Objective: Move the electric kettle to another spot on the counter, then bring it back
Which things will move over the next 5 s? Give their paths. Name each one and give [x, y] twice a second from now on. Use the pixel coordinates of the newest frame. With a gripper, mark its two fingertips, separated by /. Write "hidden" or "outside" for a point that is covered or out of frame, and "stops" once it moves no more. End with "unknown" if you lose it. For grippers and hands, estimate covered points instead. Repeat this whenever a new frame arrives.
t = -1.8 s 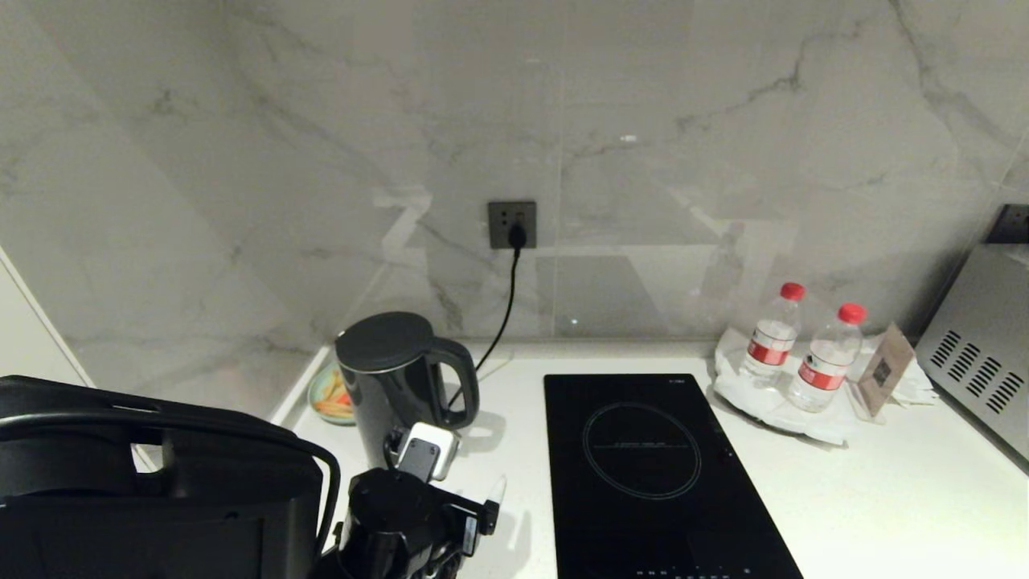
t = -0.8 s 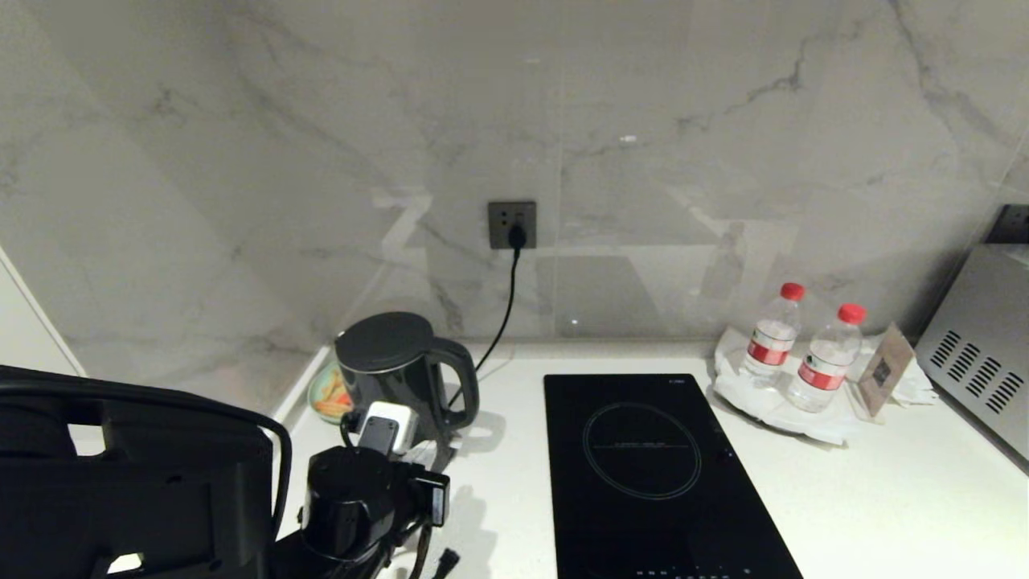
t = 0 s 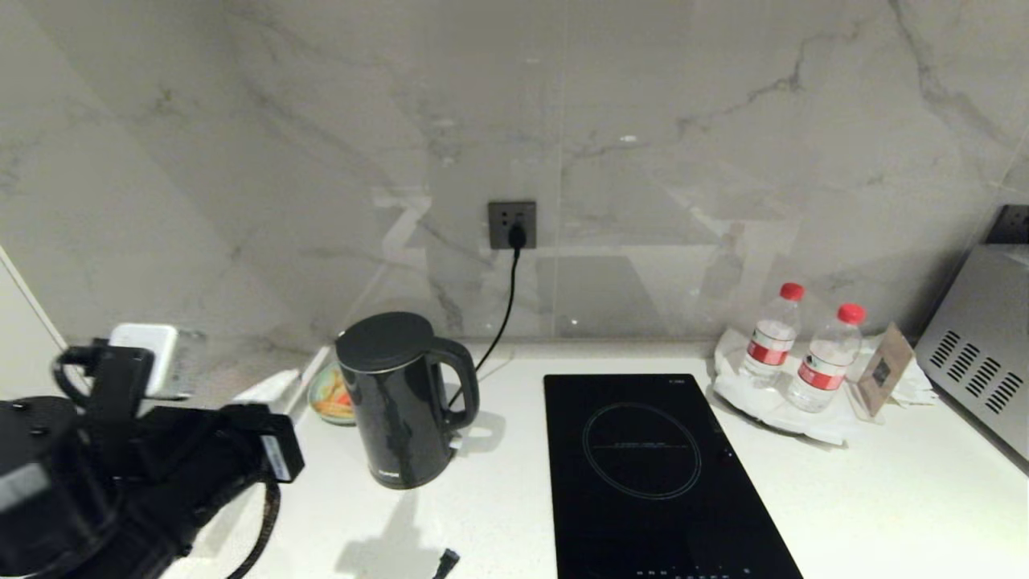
black electric kettle: [402, 399] [402, 399] [402, 399] [402, 399] [402, 399] [402, 399] [401, 399] [388, 399] [367, 399] stops
robot's left gripper: [290, 365]/[294, 365] outside outside outside outside outside outside stops

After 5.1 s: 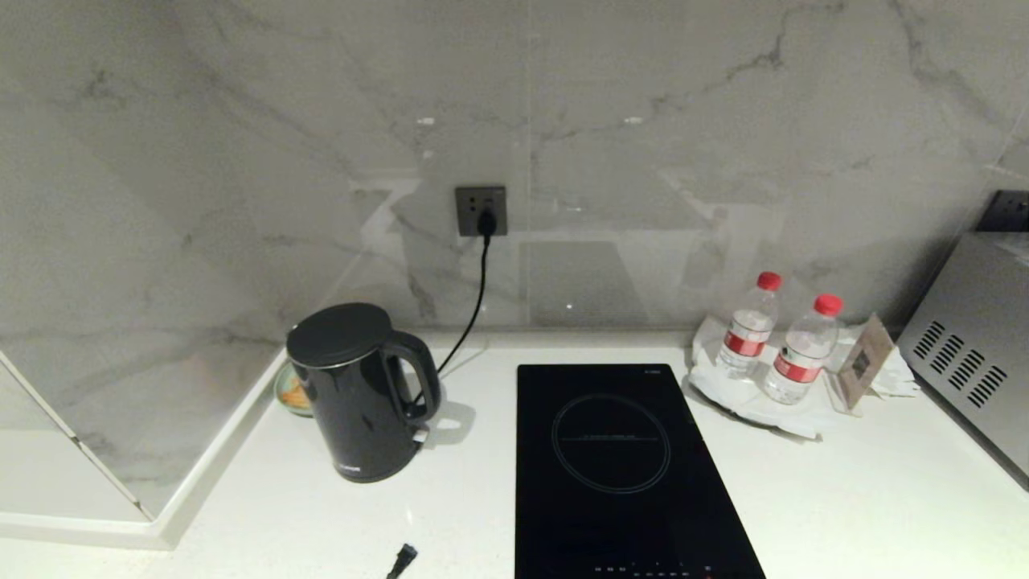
black electric kettle: [360, 392] [342, 377] [332, 371] stops
robot's left gripper: outside outside outside outside [56, 469]/[59, 470] [284, 397]/[287, 398] [380, 449]/[382, 451] [412, 446]/[414, 448] [443, 430]/[445, 431] [451, 430]/[462, 436] [444, 414]/[491, 436]

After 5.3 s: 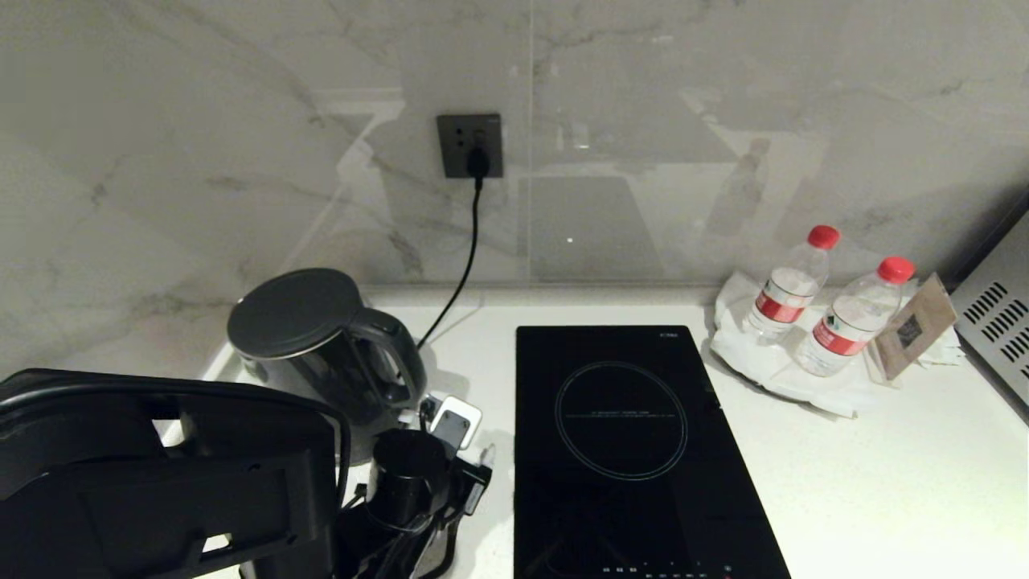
robot's left gripper: [439, 412]/[495, 436] [419, 401]/[483, 426] [417, 402]/[484, 427] [421, 405]/[488, 431] [421, 409]/[488, 435] [420, 413]/[487, 438] [420, 422]/[487, 451] [420, 425]/[486, 453] [413, 407]/[482, 432] [409, 401]/[477, 423] [409, 411]/[476, 435]

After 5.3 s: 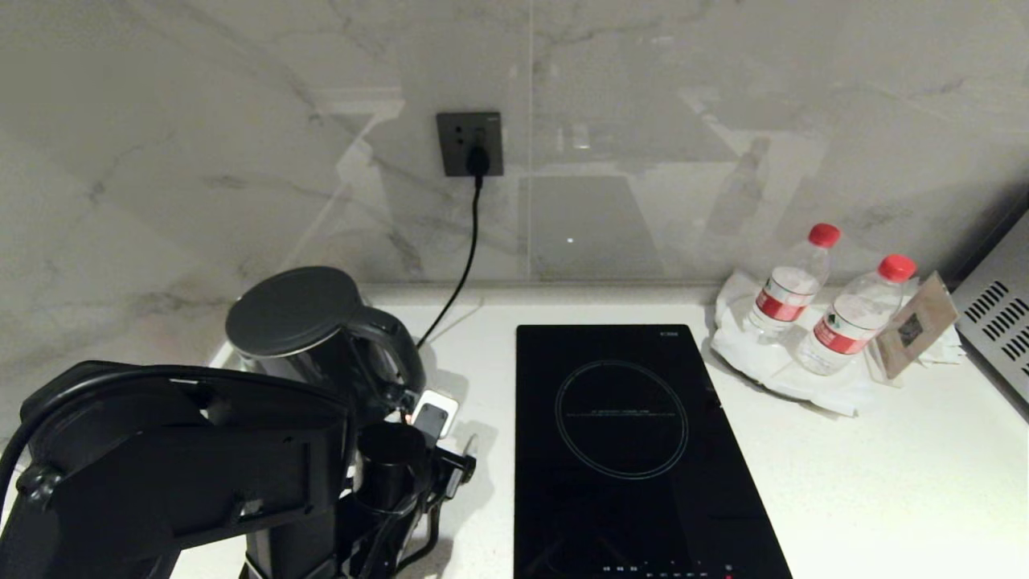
robot's left gripper: [410, 405]/[477, 429] [403, 404]/[473, 428] [407, 436]/[477, 465] [424, 435]/[492, 462] [418, 424]/[485, 445] [415, 419]/[483, 440] [412, 417]/[480, 438] [395, 437]/[467, 461] [392, 425]/[475, 456] [400, 392]/[488, 419] [389, 361]/[473, 377]

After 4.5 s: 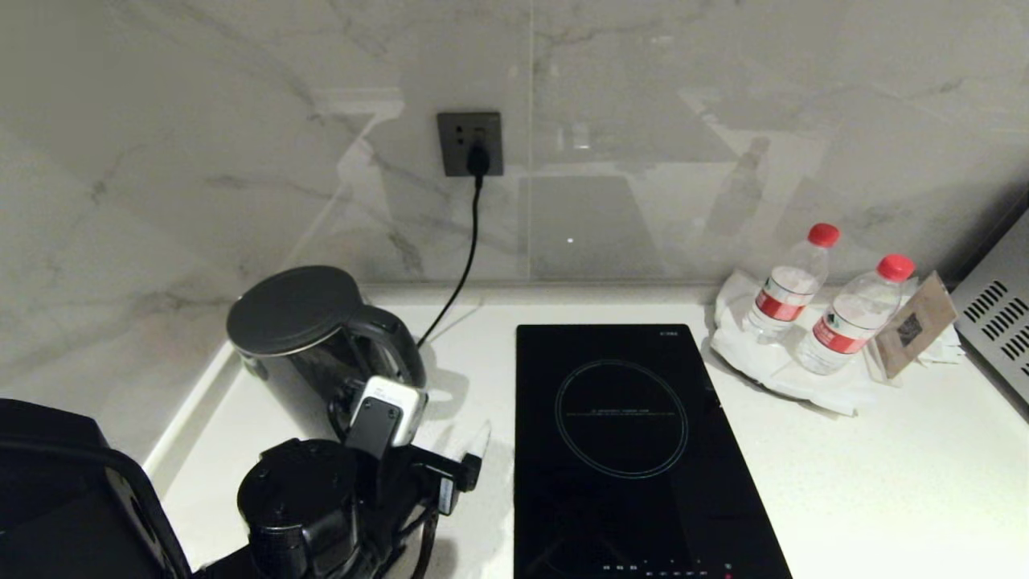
robot's left gripper: [401, 389]/[489, 415] [388, 361]/[472, 377] [392, 341]/[476, 355] [391, 320]/[475, 329] [387, 312]/[470, 319] [386, 313]/[469, 321] [387, 315]/[471, 323] [388, 316]/[472, 324] [384, 324]/[468, 332] [388, 319]/[468, 326] [416, 322]/[441, 324]

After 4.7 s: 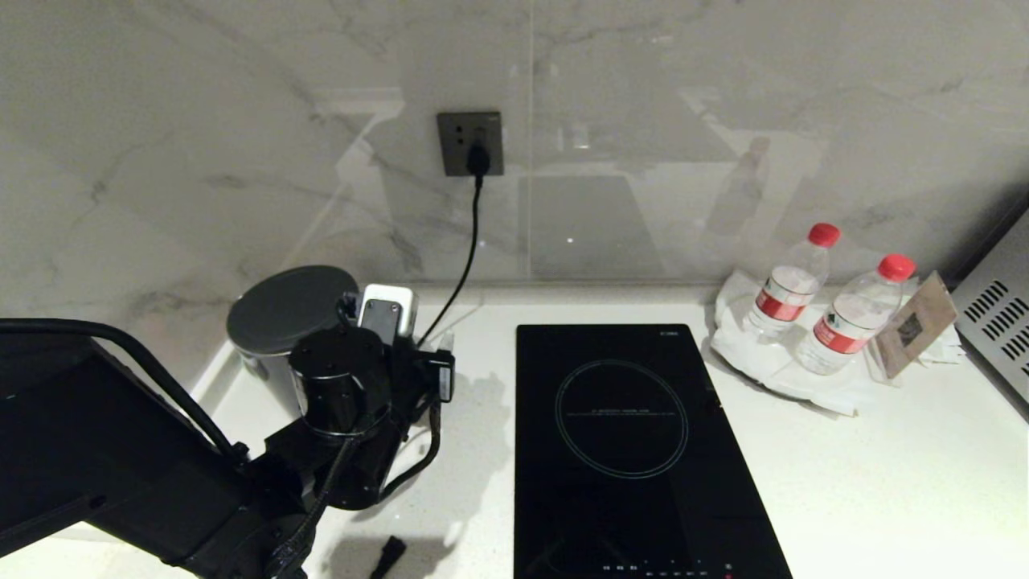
black electric kettle: [326, 365] [322, 355] [317, 346] [288, 344] [211, 386] [143, 422] [137, 437] [140, 448] [143, 454] [133, 468] [116, 481]
robot's left gripper: [401, 320]/[454, 325] [419, 322]/[438, 323] [404, 291]/[424, 292] [381, 283]/[401, 284] [316, 318]/[341, 320] [256, 355]/[284, 357] [242, 360]/[270, 361] [244, 368]/[272, 368] [246, 374]/[272, 374] [237, 384]/[264, 384] [215, 402]/[243, 401]

